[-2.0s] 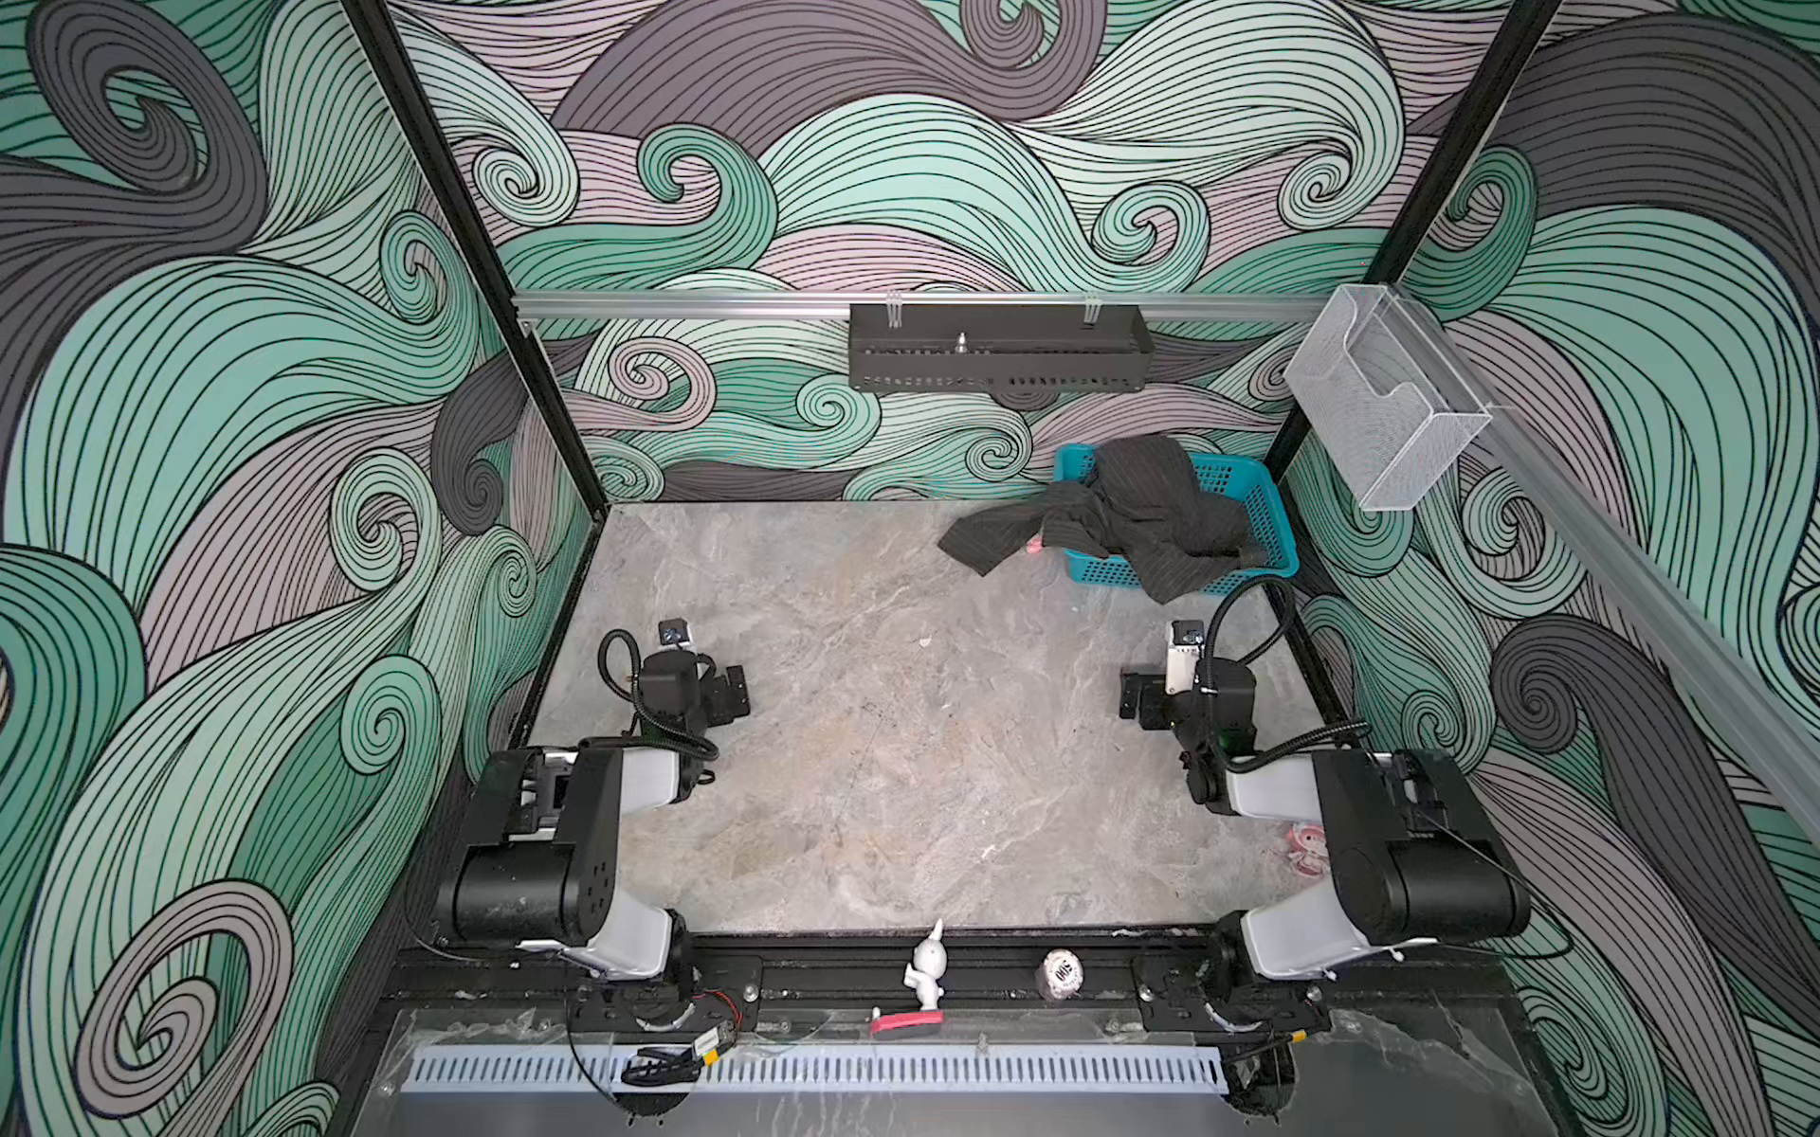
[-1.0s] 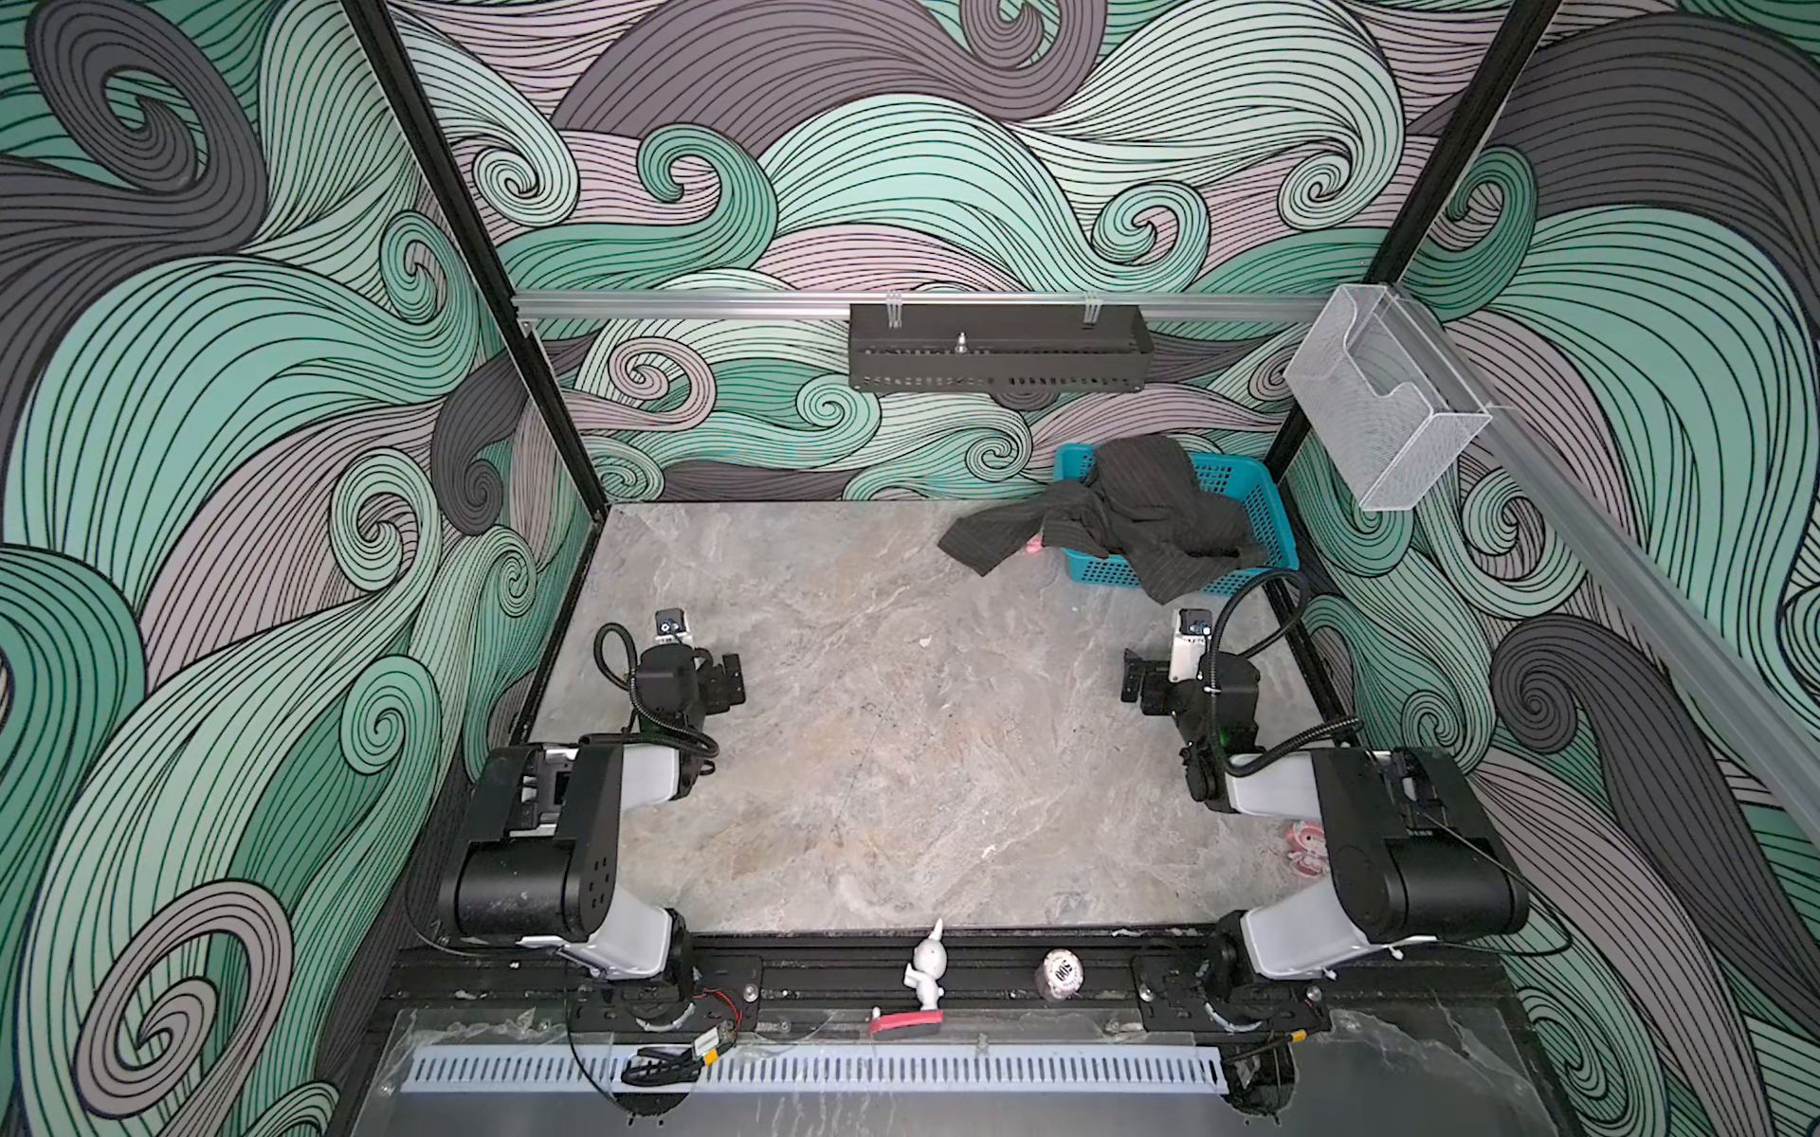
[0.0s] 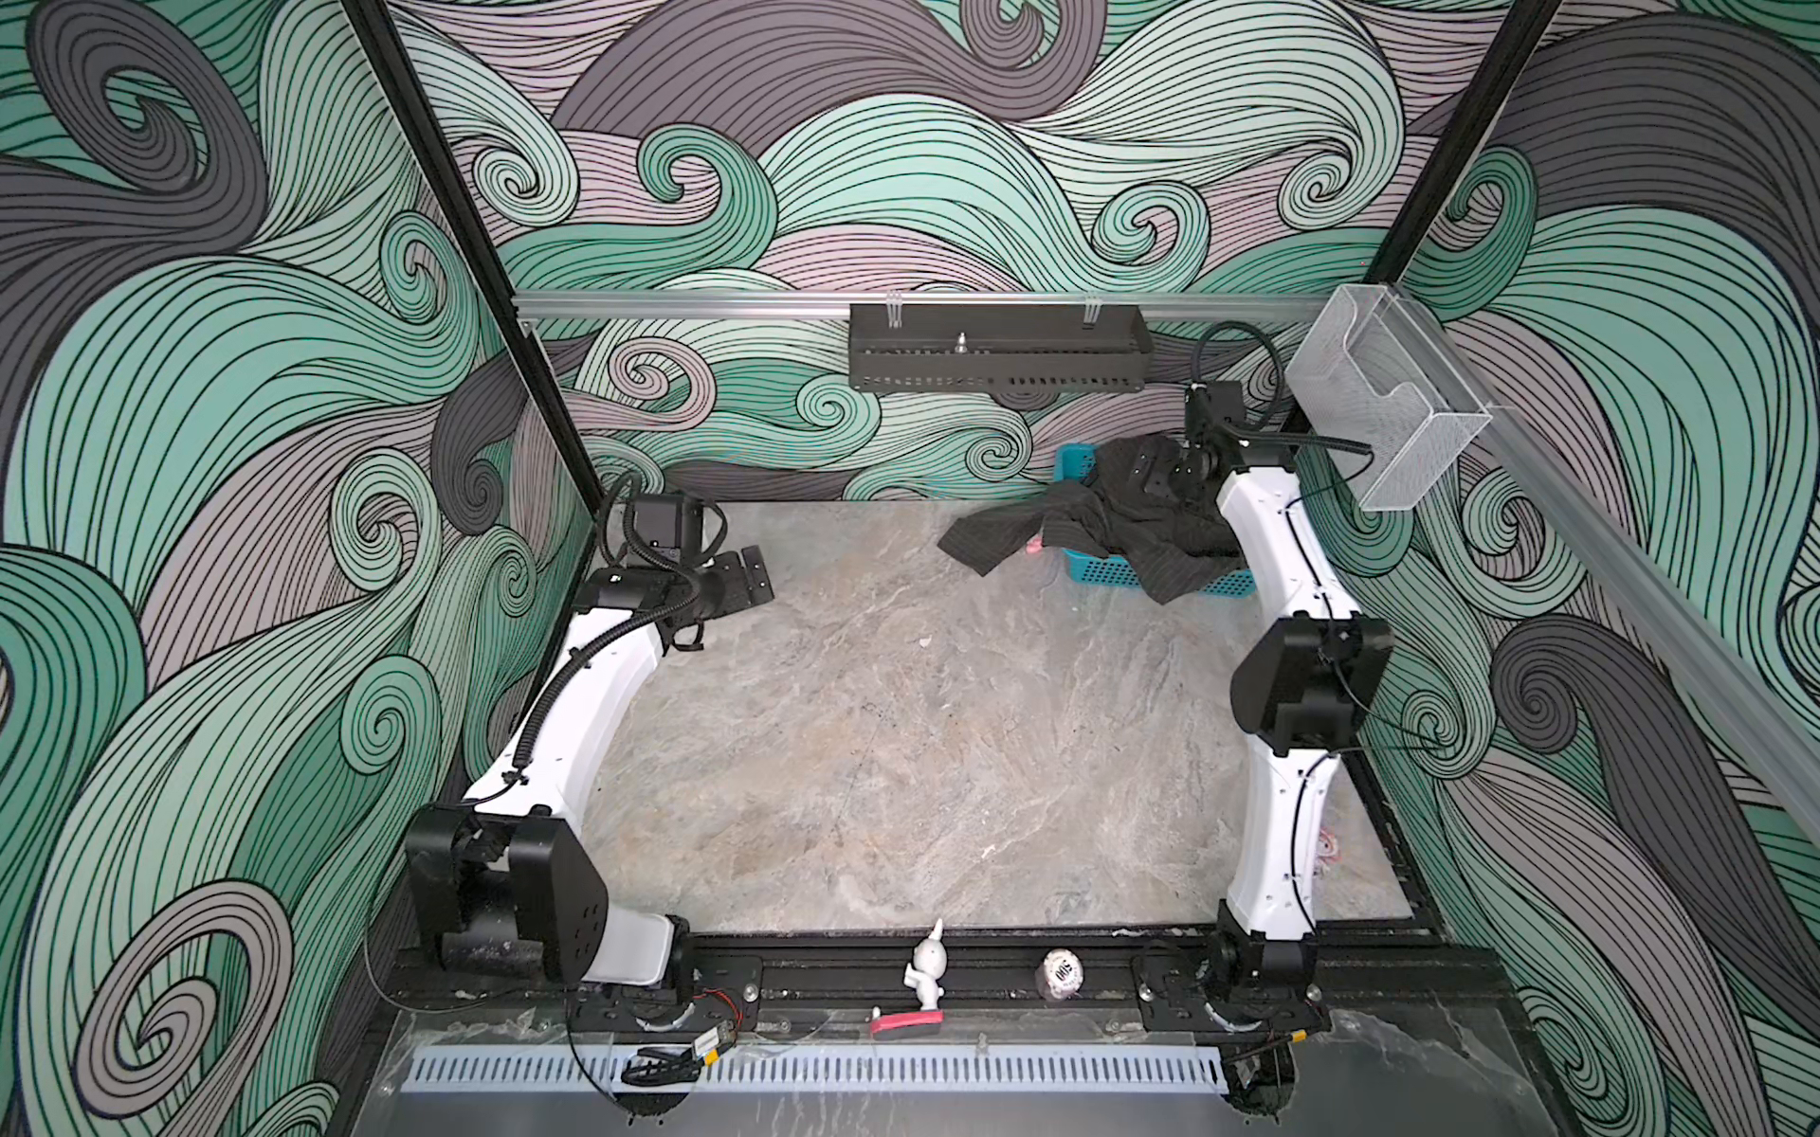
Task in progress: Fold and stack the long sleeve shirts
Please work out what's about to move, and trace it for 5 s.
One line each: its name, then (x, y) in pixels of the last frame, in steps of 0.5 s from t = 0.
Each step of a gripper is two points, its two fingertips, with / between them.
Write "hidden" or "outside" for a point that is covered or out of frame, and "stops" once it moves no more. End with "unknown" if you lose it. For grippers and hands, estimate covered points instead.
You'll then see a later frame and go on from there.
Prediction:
dark pinstriped long sleeve shirt: (1120, 517) (1115, 517) (1112, 509) (1109, 469) (953, 495) (860, 563) (894, 650) (919, 674) stops
left gripper: (771, 597)/(759, 557) (799, 611)/(791, 571) (782, 608)/(776, 577) (751, 611)/(745, 574) (722, 634)/(717, 597) (708, 643)/(698, 604) (710, 652)/(703, 612) (748, 679)/(742, 640) (782, 665)/(771, 637) (762, 617)/(762, 588) (771, 588)/(771, 571)
right gripper: (1174, 500)/(1177, 469) (1143, 532)/(1146, 503) (1149, 497)/(1152, 486) (1169, 375)/(1172, 361) (955, 364)/(955, 350) (865, 404)/(865, 390) (950, 560)/(950, 546) (1038, 631)/(1038, 597) (1064, 711)/(1066, 677) (1055, 762)/(1058, 733) (1038, 759)/(1041, 728)

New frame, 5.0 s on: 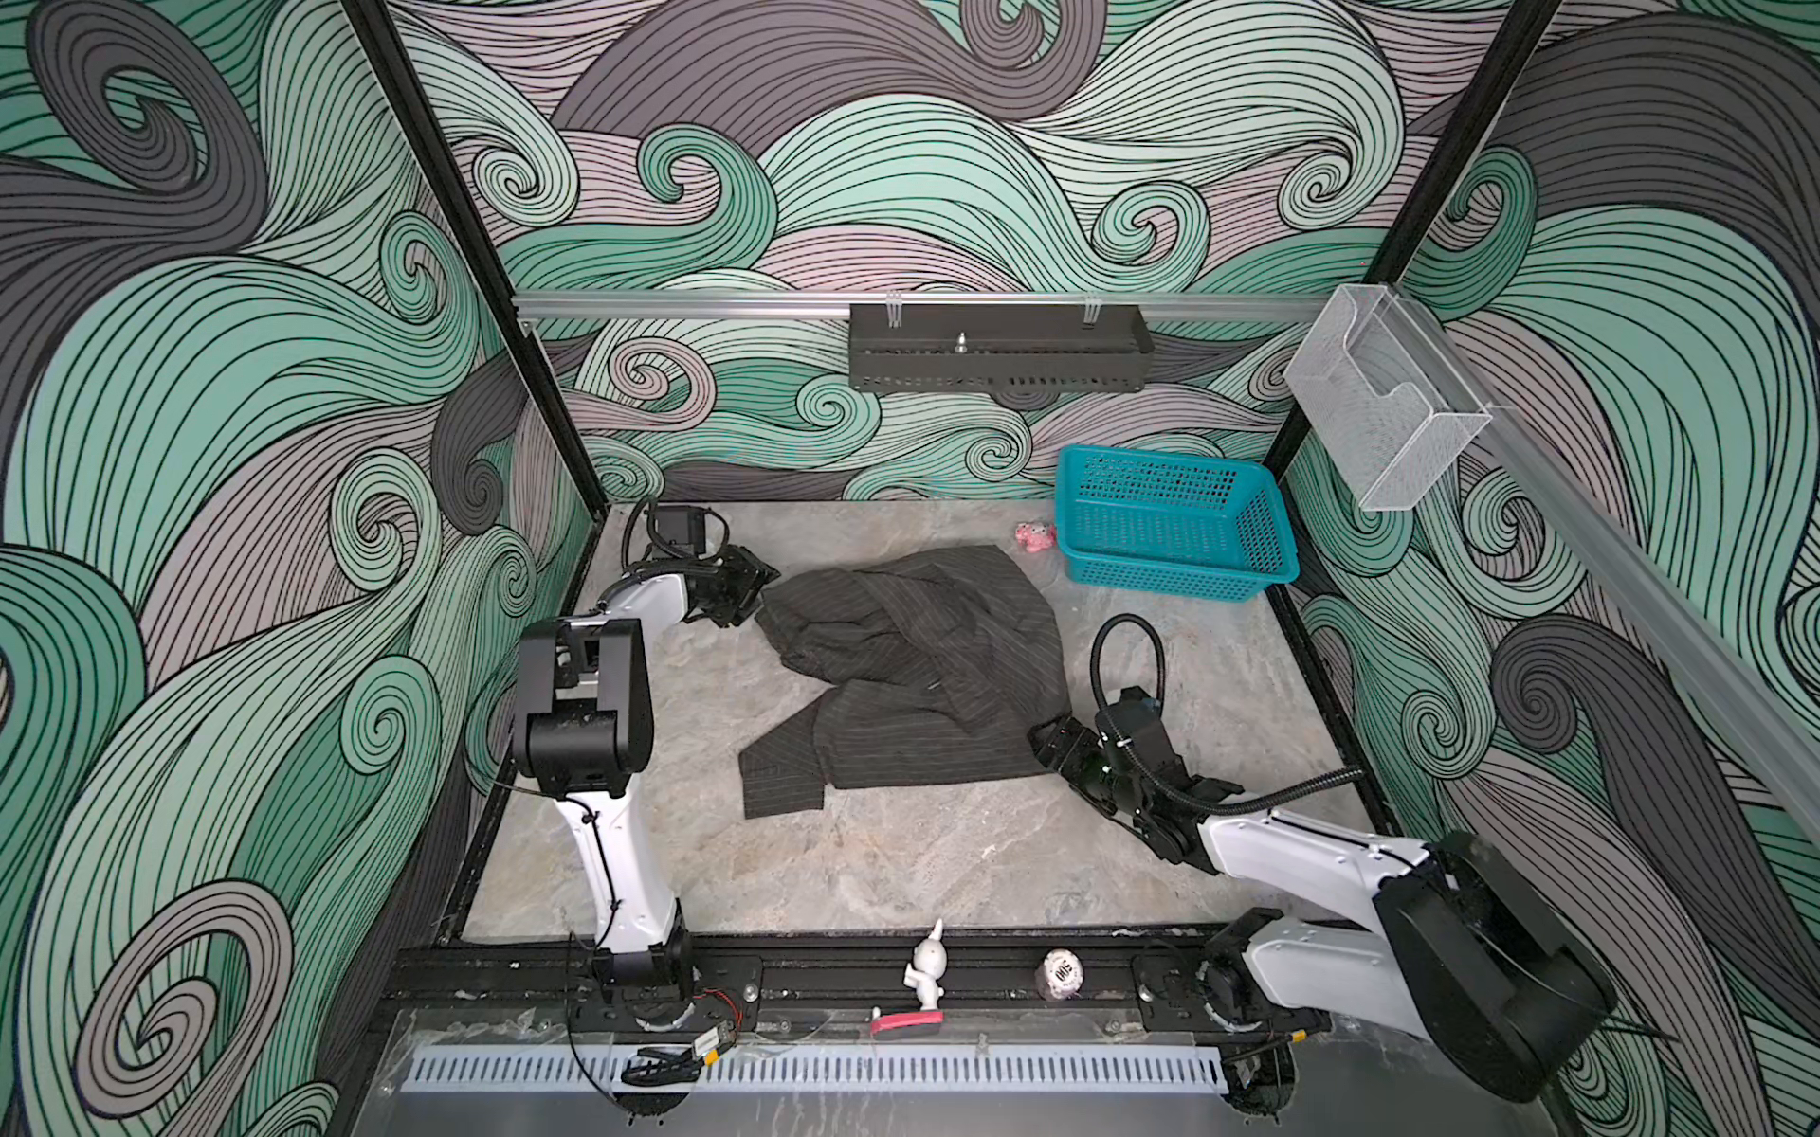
dark pinstriped long sleeve shirt: (919, 674) (919, 674) (910, 665) (876, 630) (875, 641) (874, 652) (875, 655) (893, 637) (860, 517) (865, 517) (883, 630)
left gripper: (771, 588)/(771, 571) (775, 590)/(772, 576) (750, 566)/(747, 554) (669, 494)/(666, 483) (675, 536)/(672, 525) (680, 577)/(677, 566) (681, 591)/(678, 579) (677, 566)/(674, 554) (638, 391)/(635, 378) (648, 449)/(646, 436) (690, 679)/(687, 667)
right gripper: (1038, 759)/(1041, 728) (1034, 742)/(1037, 720) (1057, 710)/(1060, 699) (1061, 627)/(1063, 614) (990, 676)/(990, 654) (919, 725)/(917, 694) (923, 721)/(921, 699) (1101, 608)/(1103, 594) (1155, 430)/(1158, 413) (1186, 494)/(1189, 478) (1168, 734)/(1171, 719)

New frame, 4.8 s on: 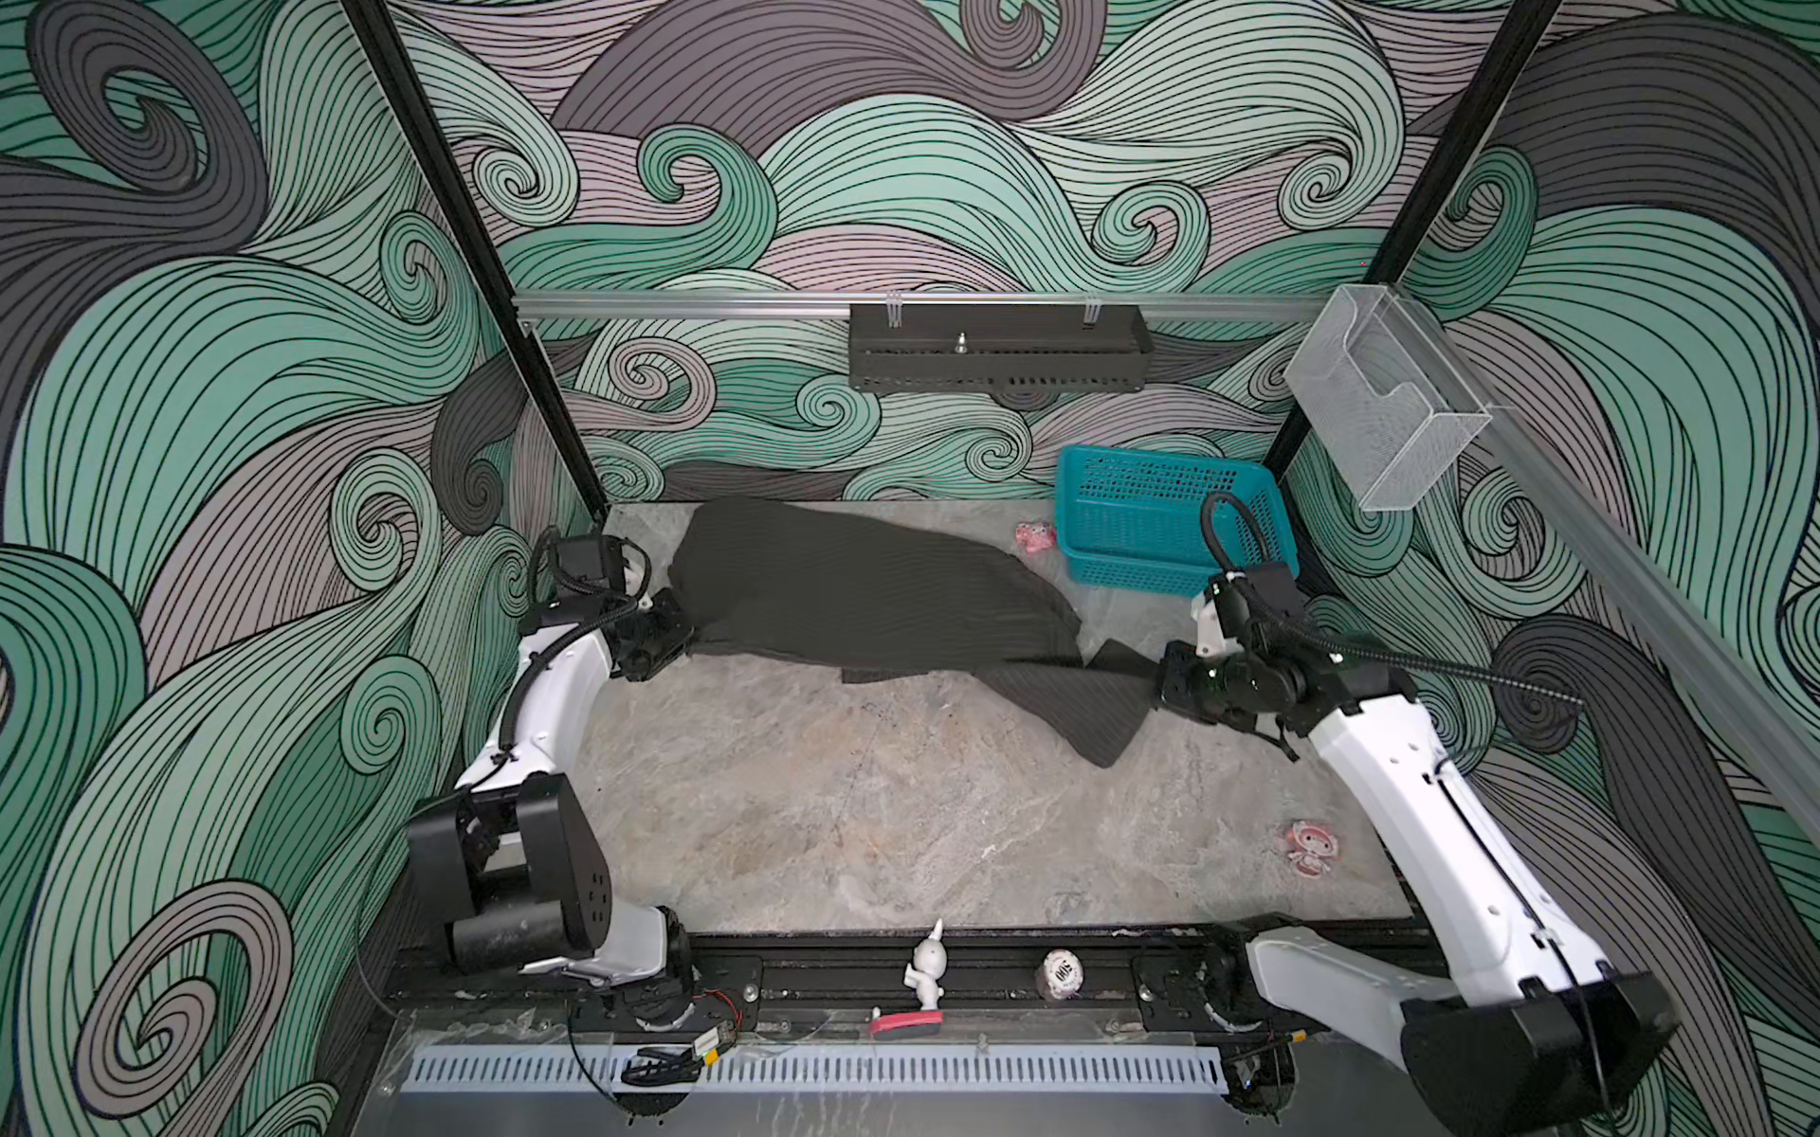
dark pinstriped long sleeve shirt: (882, 603) (884, 671) (886, 680) (887, 689) (887, 691) (874, 718) (857, 753) (847, 773) (847, 773) (880, 724) (907, 686)
left gripper: (691, 637)/(688, 625) (688, 742)/(685, 731) (680, 721)/(700, 696) (673, 701)/(714, 661) (667, 696)/(712, 654) (652, 695)/(697, 647) (636, 692)/(679, 639) (627, 691)/(670, 635) (630, 691)/(675, 636) (638, 696)/(684, 644) (678, 701)/(726, 657)
right gripper: (1157, 685)/(1160, 671) (1183, 807)/(1186, 790) (1081, 700)/(1084, 678) (979, 593)/(982, 565) (947, 605)/(943, 586) (934, 620)/(929, 604) (921, 627)/(917, 612) (907, 635)/(904, 620) (893, 644)/(888, 628) (913, 573)/(909, 558) (945, 514)/(942, 500)

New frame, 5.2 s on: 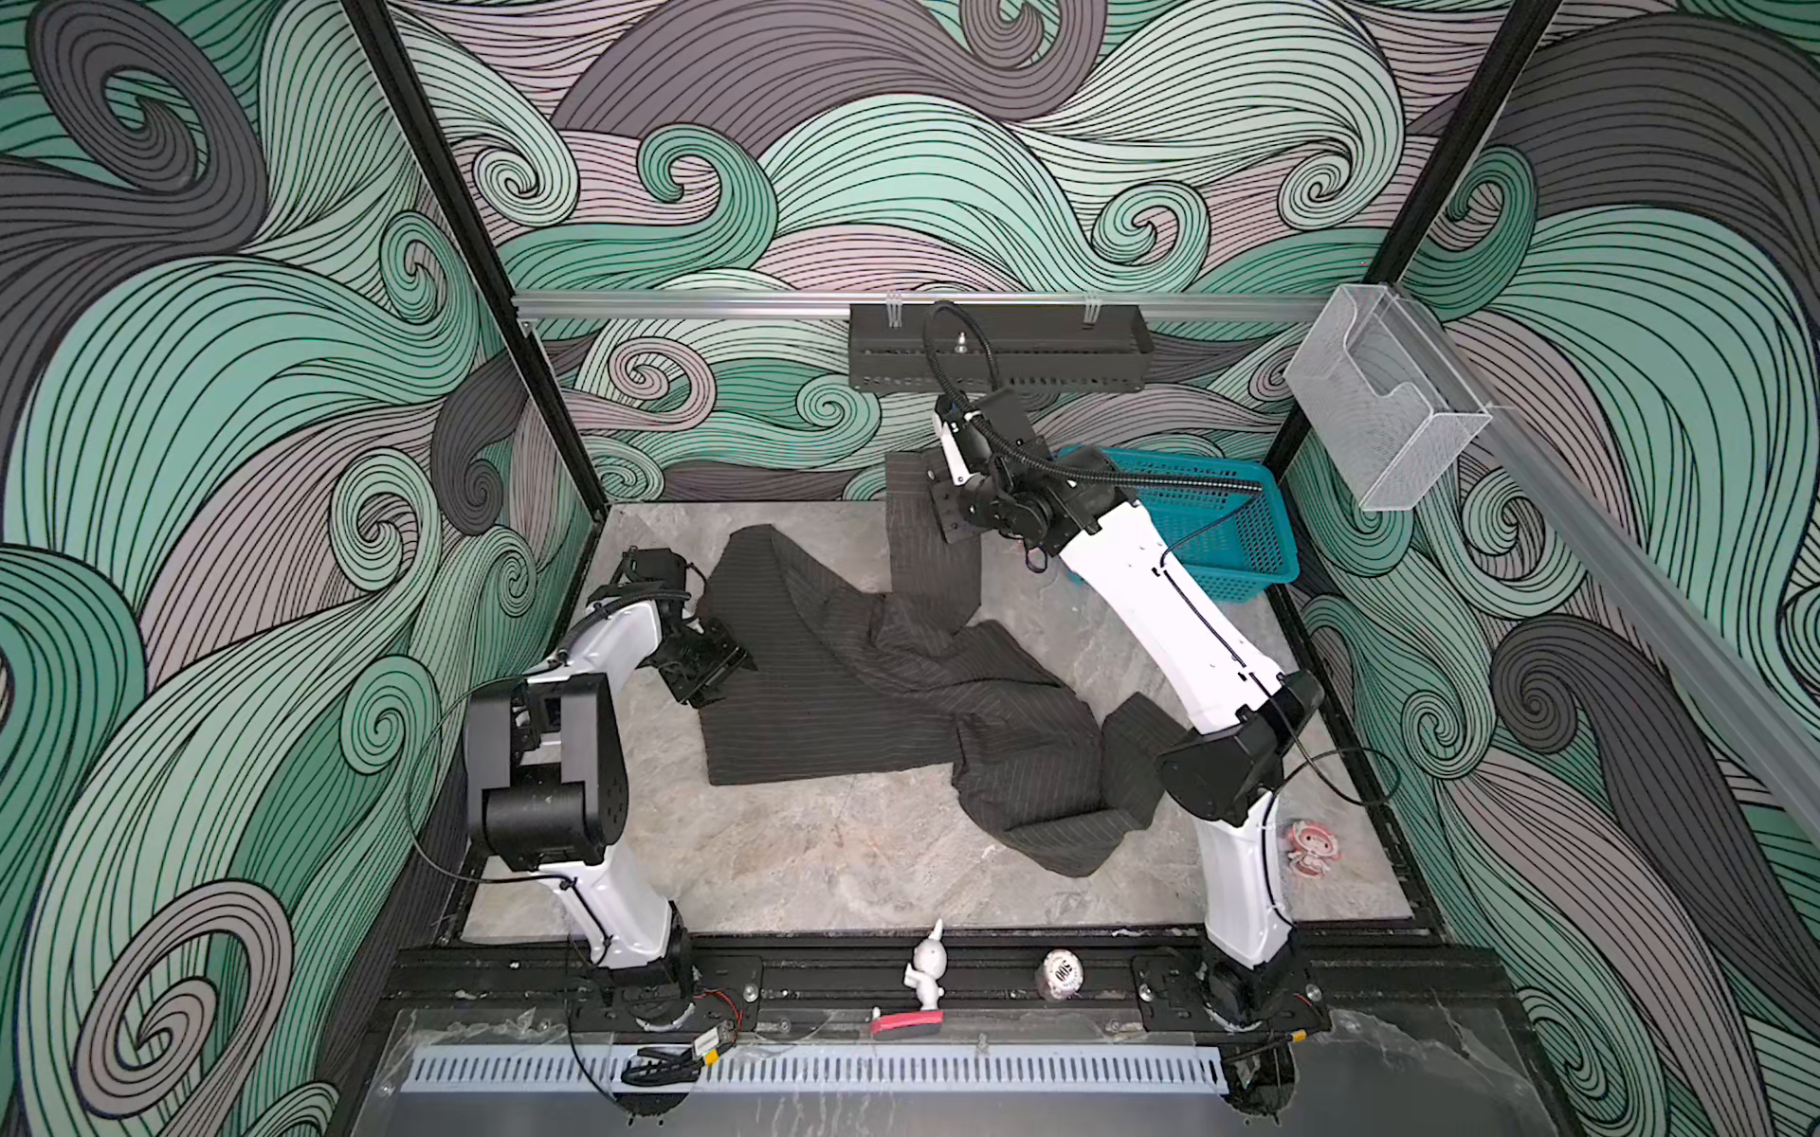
dark pinstriped long sleeve shirt: (910, 682) (919, 668) (927, 640) (913, 674) (919, 684) (921, 688) (903, 697) (899, 699) (890, 713) (876, 725) (873, 728)
left gripper: (702, 702)/(751, 662) (711, 728)/(754, 694) (702, 748)/(739, 719) (702, 750)/(739, 725) (715, 740)/(756, 713) (715, 740)/(758, 716) (677, 751)/(715, 733) (709, 733)/(755, 718) (710, 769)/(757, 754) stops
right gripper: (955, 509)/(953, 495) (1010, 424)/(1010, 406) (1106, 370)/(1106, 352) (944, 486)/(941, 472) (973, 563)/(960, 535) (997, 713)/(980, 681) (1019, 762)/(1011, 733) (1017, 753)/(1014, 727) (1031, 798)/(1028, 770) (1021, 744)/(1023, 709) (954, 657)/(960, 634)

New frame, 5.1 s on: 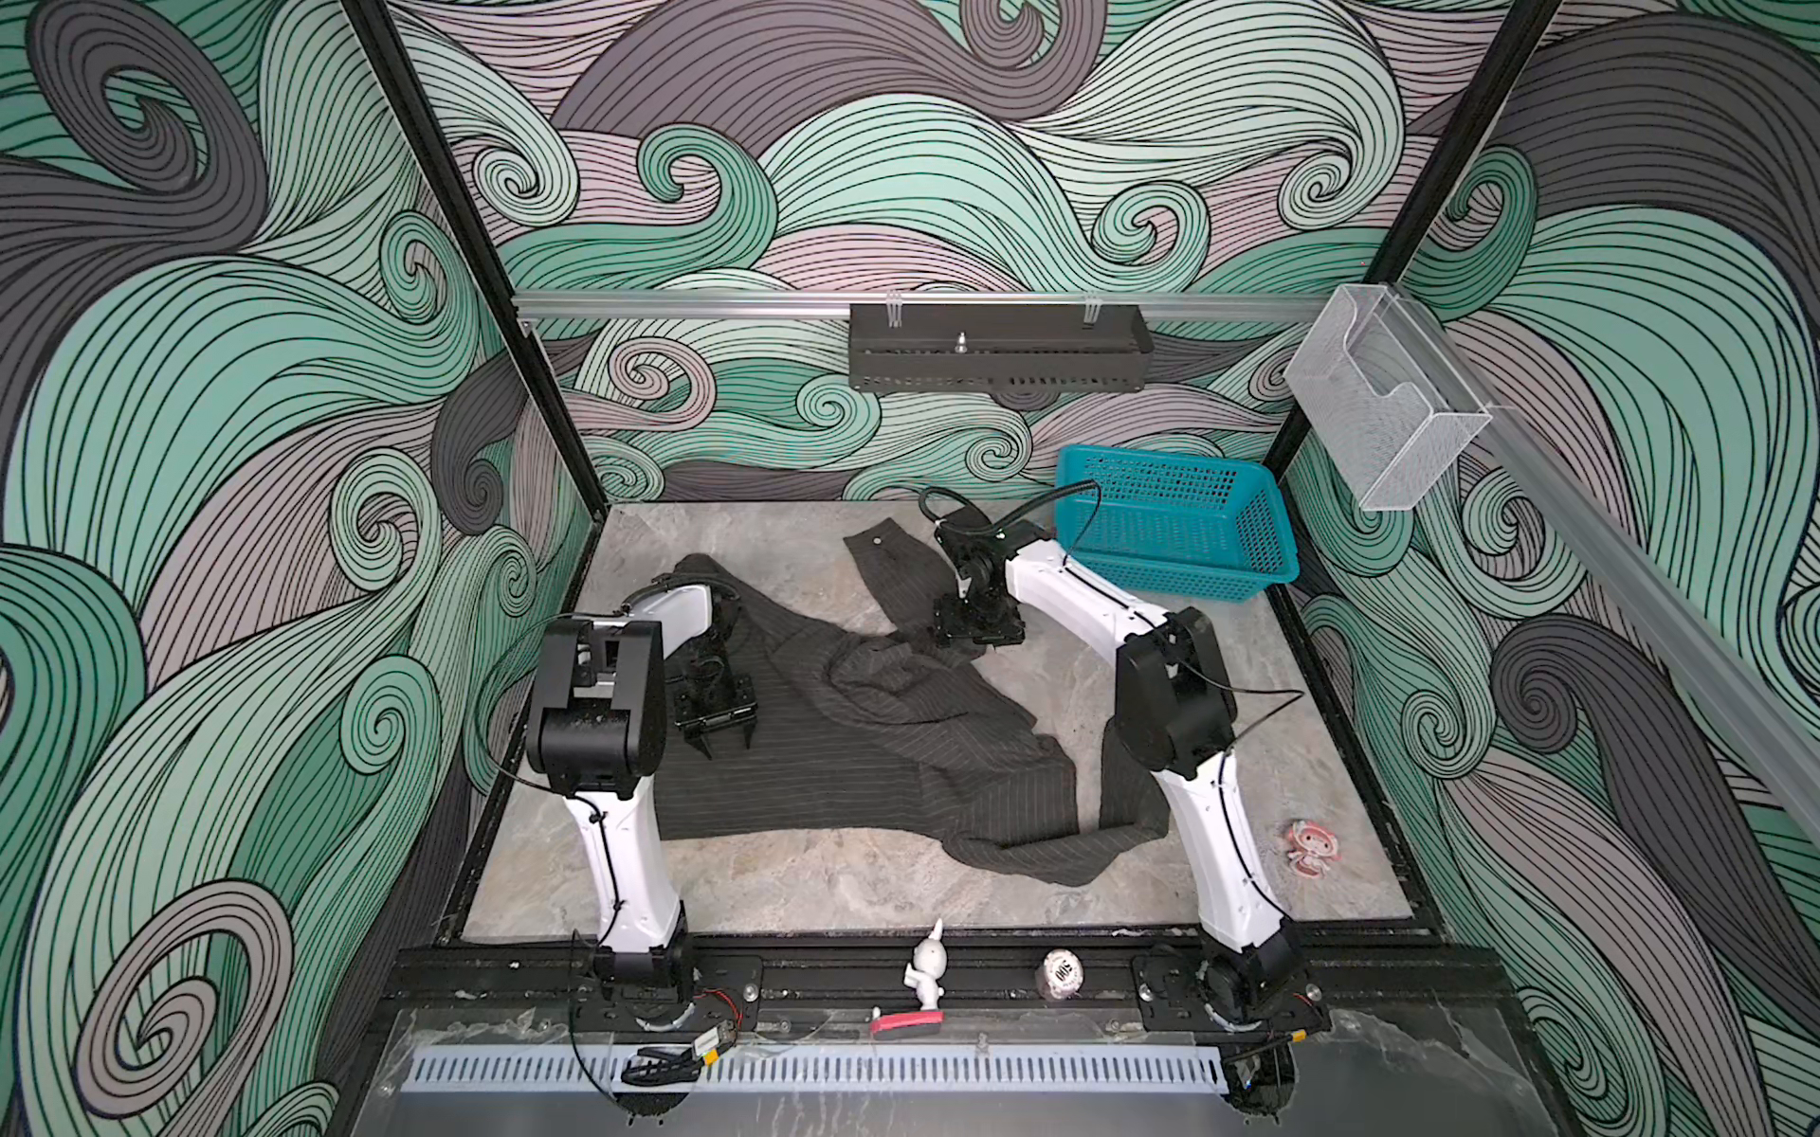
right gripper: (938, 640)/(944, 620) (958, 577)/(961, 563) (961, 460)/(964, 446) (952, 538)/(945, 512) (948, 610)/(946, 584) (941, 604)/(941, 588) (940, 599)/(940, 585) (938, 594)/(938, 583) (960, 530)/(960, 514) (992, 553)/(989, 529) (1018, 599)/(1028, 580)

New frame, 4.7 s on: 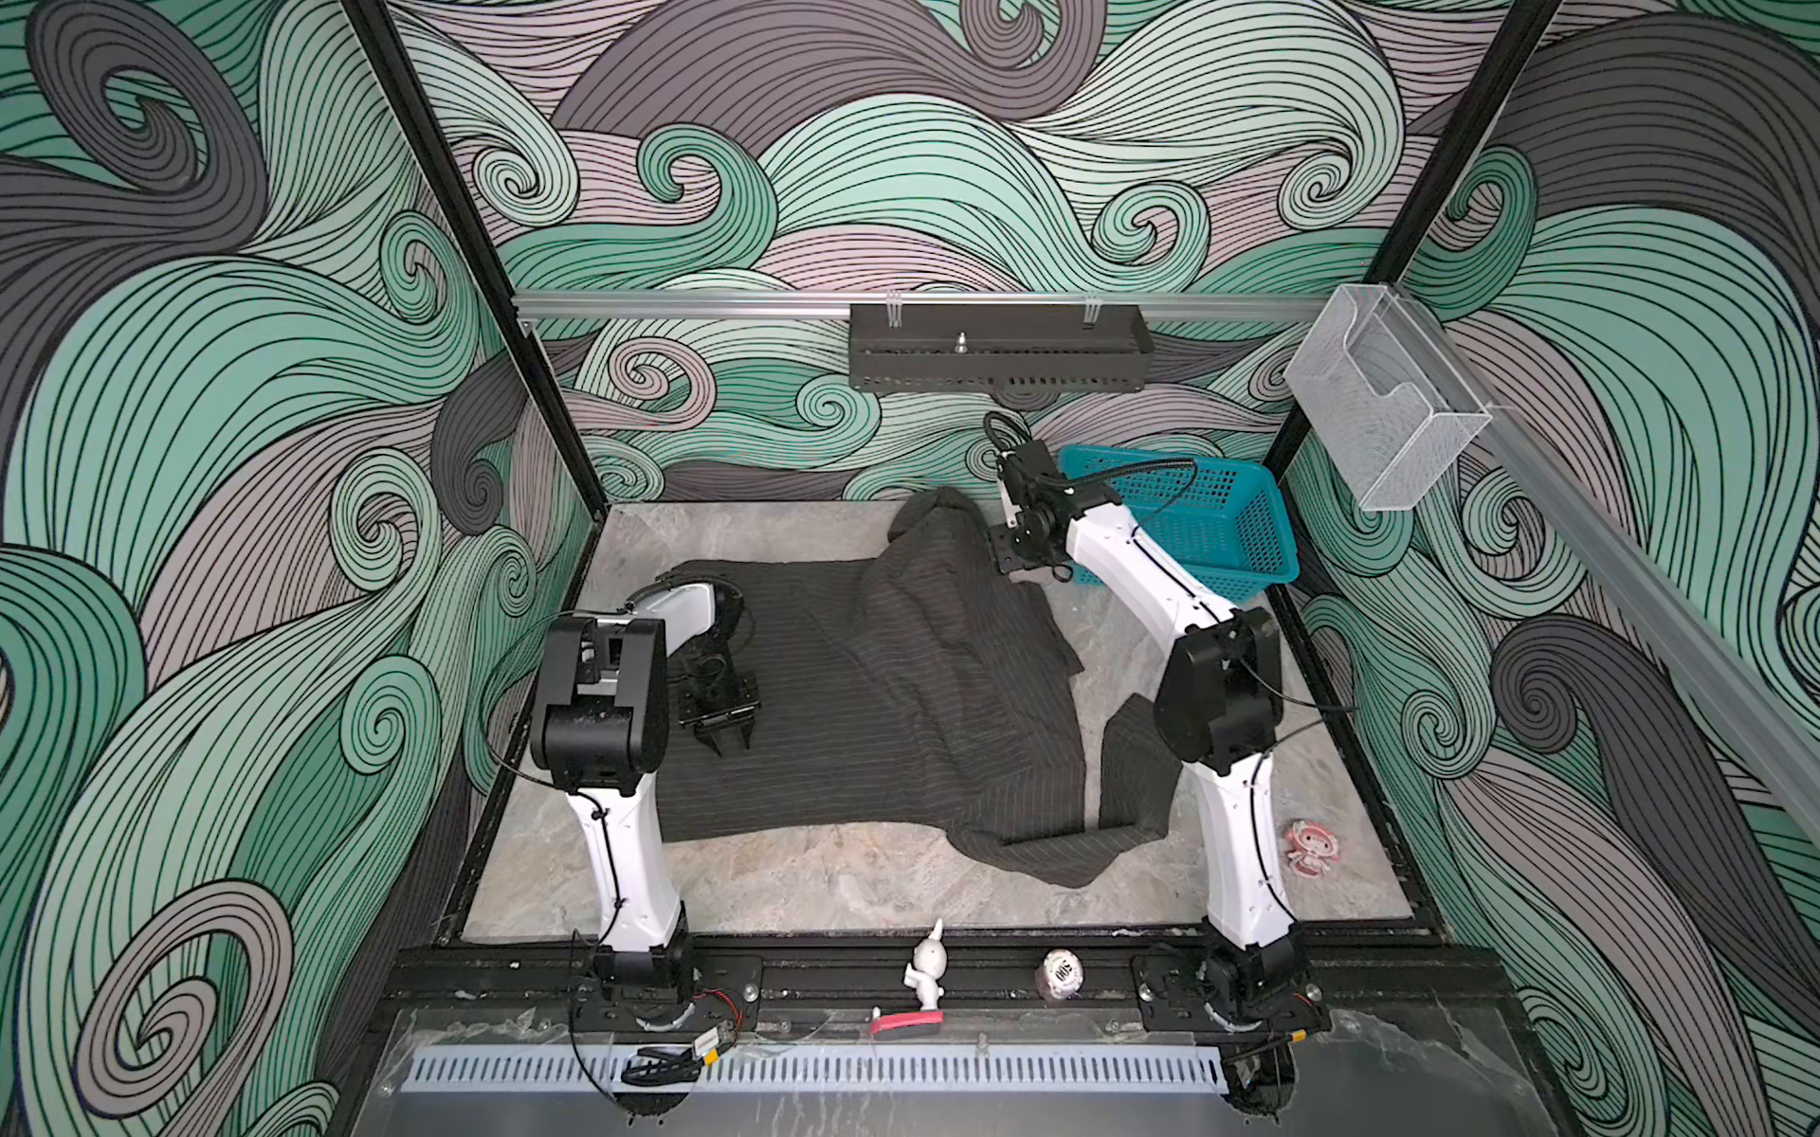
dark pinstriped long sleeve shirt: (893, 702) (897, 714) (902, 726) (904, 733) (902, 737) (896, 746) (896, 748) (897, 734) (897, 697) stops
left gripper: (708, 756)/(751, 742) (704, 751)/(747, 736) (699, 745)/(744, 731) (707, 707)/(752, 693) (715, 646)/(755, 630) (687, 668)/(727, 645) (690, 689)/(735, 665) (700, 696)/(745, 675) (707, 648)/(747, 626) (677, 710)/(726, 667) (645, 779)/(703, 714)
right gripper: (1007, 571)/(1001, 543) (1025, 617)/(1046, 604) (1044, 663)/(1091, 665) (1042, 671)/(1103, 681) (1025, 637)/(1082, 645) (1032, 644)/(1091, 652) (1017, 654)/(1077, 661) (1012, 658)/(1069, 661) (1015, 609)/(1066, 615) (1046, 651)/(1079, 634) (1079, 700)/(1092, 658)

